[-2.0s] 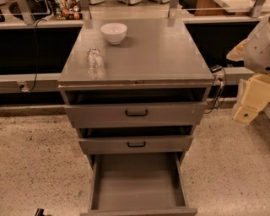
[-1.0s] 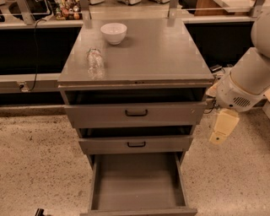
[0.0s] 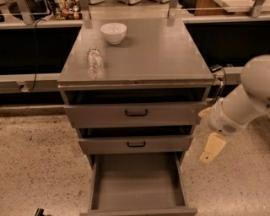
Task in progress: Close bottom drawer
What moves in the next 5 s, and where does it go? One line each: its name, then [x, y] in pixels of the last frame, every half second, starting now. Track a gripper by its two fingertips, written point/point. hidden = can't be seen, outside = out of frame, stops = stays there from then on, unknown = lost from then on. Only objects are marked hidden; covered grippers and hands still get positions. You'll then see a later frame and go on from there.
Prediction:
robot gripper with yellow fingers: [199, 115]/[204, 162] [197, 113]/[200, 160] [196, 119]/[197, 166] [192, 134]/[195, 181] [188, 135]/[191, 181] [183, 147]/[188, 193] [177, 159]/[184, 205] [171, 175]/[177, 208] [165, 190]/[170, 211] [166, 199]/[168, 207] [167, 205]/[167, 208]

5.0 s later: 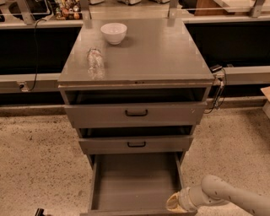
robot gripper with yellow fingers: [167, 205]/[167, 208] [167, 210]/[168, 213] [167, 213]/[167, 214] [165, 214]/[166, 214] [163, 214]/[165, 214] [163, 214]/[164, 214] [162, 214]/[164, 214] [162, 214]/[163, 214] [161, 214]/[162, 214] [160, 214]/[161, 214] [157, 214]/[158, 214]

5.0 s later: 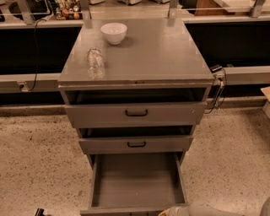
grey drawer with black handle: [138, 184] [138, 184] [138, 184] [138, 182] [138, 180] [138, 177] [138, 174] [138, 174] [137, 172] [137, 169] [137, 167]
robot gripper with yellow fingers: [157, 214]/[158, 214] [156, 214]/[157, 214] [154, 214]/[155, 214] [154, 212]/[155, 213] [154, 208]/[154, 210] [153, 204]/[154, 207] [152, 202]/[152, 205] [152, 199]/[152, 202] [152, 195]/[152, 198] [152, 191]/[153, 194] [153, 186]/[154, 188]

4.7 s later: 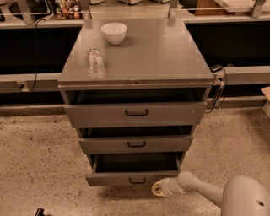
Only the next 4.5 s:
grey drawer with black handle: [137, 167] [137, 166] [137, 165] [137, 163] [137, 163] stops
robot gripper with yellow fingers: [152, 189]/[153, 192] [154, 184]/[154, 187] [155, 178]/[156, 181] [154, 175]/[155, 177] [151, 175]/[152, 178] [149, 175]/[150, 178] [149, 174]/[150, 176] [150, 172]/[150, 174] stops

